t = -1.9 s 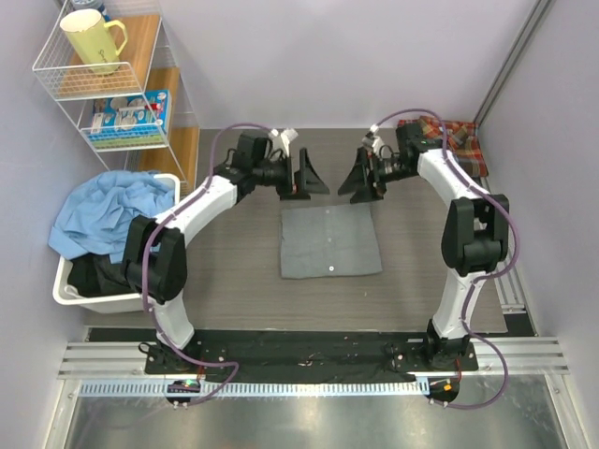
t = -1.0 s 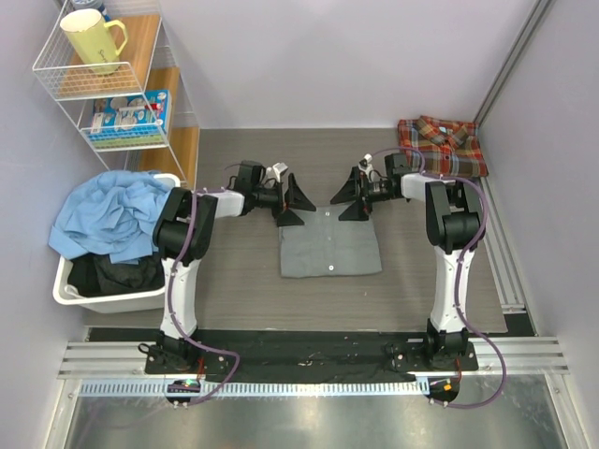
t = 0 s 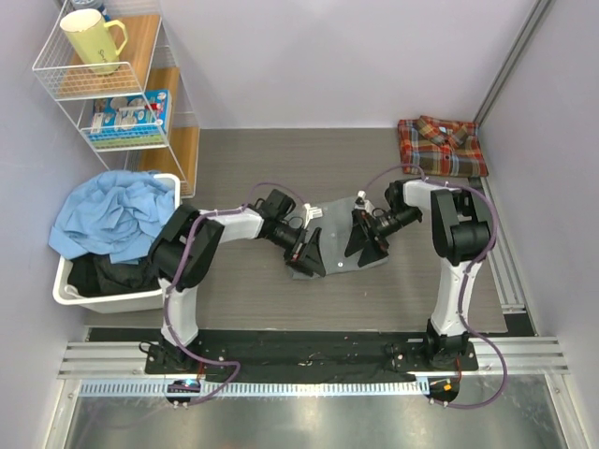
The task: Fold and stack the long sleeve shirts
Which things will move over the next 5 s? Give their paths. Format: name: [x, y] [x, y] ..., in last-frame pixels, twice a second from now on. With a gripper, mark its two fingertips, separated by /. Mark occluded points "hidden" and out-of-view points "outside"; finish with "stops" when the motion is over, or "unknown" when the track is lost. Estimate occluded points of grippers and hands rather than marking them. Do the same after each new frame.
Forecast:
gray button-up shirt: [334, 238] [331, 232] [328, 227] [330, 237] [331, 240] [331, 240] [315, 225] [280, 173] [293, 204] [310, 234] [316, 237]
robot's left gripper: [313, 274]/[325, 273] [304, 267]/[315, 274] [265, 225]/[282, 222] [268, 239]/[281, 231] [291, 247]/[299, 240] [298, 240]/[303, 235] [294, 230]/[294, 230] [270, 144]/[271, 145] [306, 245]/[307, 247] [339, 239]/[346, 254] [284, 241]/[285, 246]
robot's right gripper: [346, 254]/[359, 264] [348, 218]/[365, 214] [324, 236]/[339, 217] [342, 255]/[343, 229] [351, 244]/[361, 225] [352, 247]/[364, 231] [353, 239]/[370, 228] [370, 221]/[390, 220] [382, 225]/[402, 229] [388, 226]/[407, 233] [385, 232]/[403, 241]

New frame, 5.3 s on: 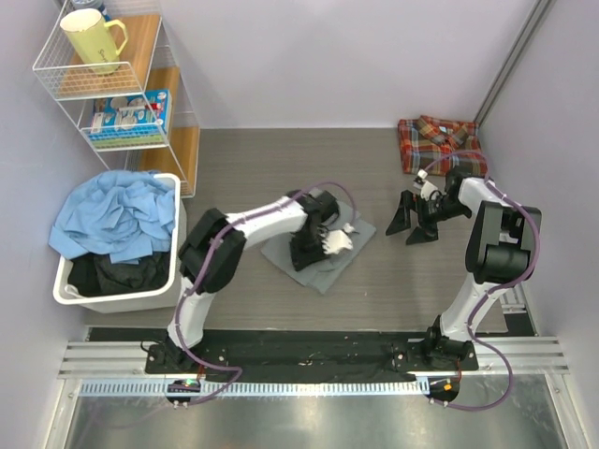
gray button-up shirt: [318, 240] [333, 247] [333, 247] [320, 233] [325, 236] [329, 237] [328, 237] [327, 236] [327, 234] stops
robot's left gripper: [300, 267]/[301, 272] [321, 215]/[332, 222] [279, 226]/[291, 229] [294, 235]/[303, 245] [315, 251]/[326, 257] [340, 245]/[346, 261] [358, 262]/[359, 276] [357, 265]/[357, 265] [356, 259]/[356, 259] [357, 253]/[358, 253] [354, 247]/[356, 254]
robot's right gripper: [387, 233]/[406, 243] [385, 219]/[402, 225] [349, 218]/[350, 218] [330, 183]/[340, 176] [387, 219]/[397, 223] [387, 236]/[393, 242] [390, 244]/[396, 255] [378, 239]/[383, 257] [368, 230]/[372, 247] [359, 218]/[361, 227] [358, 213]/[358, 213]

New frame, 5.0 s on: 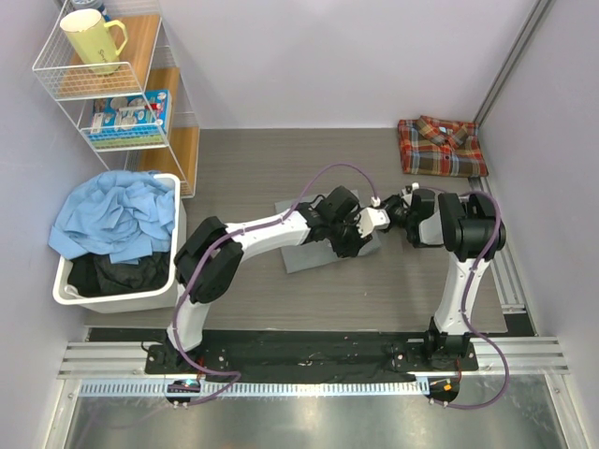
gray button-up shirt: [327, 231] [356, 196] [386, 157] [399, 141] [411, 125] [421, 118] [428, 125] [435, 132] [441, 138] [443, 143] [445, 145]
robot's left gripper: [354, 247]/[356, 254] [304, 214]/[322, 236] [292, 236]/[309, 257] [288, 239]/[306, 260] [286, 241]/[305, 261] [285, 242]/[303, 263] [284, 242]/[303, 263] [285, 239]/[303, 260] [284, 240]/[302, 261] [280, 229]/[301, 246] [272, 177]/[299, 189]
robot's right gripper: [358, 213]/[358, 213] [376, 158]/[376, 159] [406, 125]/[407, 125] [422, 104]/[422, 104] [427, 94]/[428, 94] [432, 81]/[432, 81] [443, 83]/[444, 83] [461, 101]/[462, 101] [469, 111]/[479, 110] [473, 105]/[505, 102] [409, 129]/[439, 123]

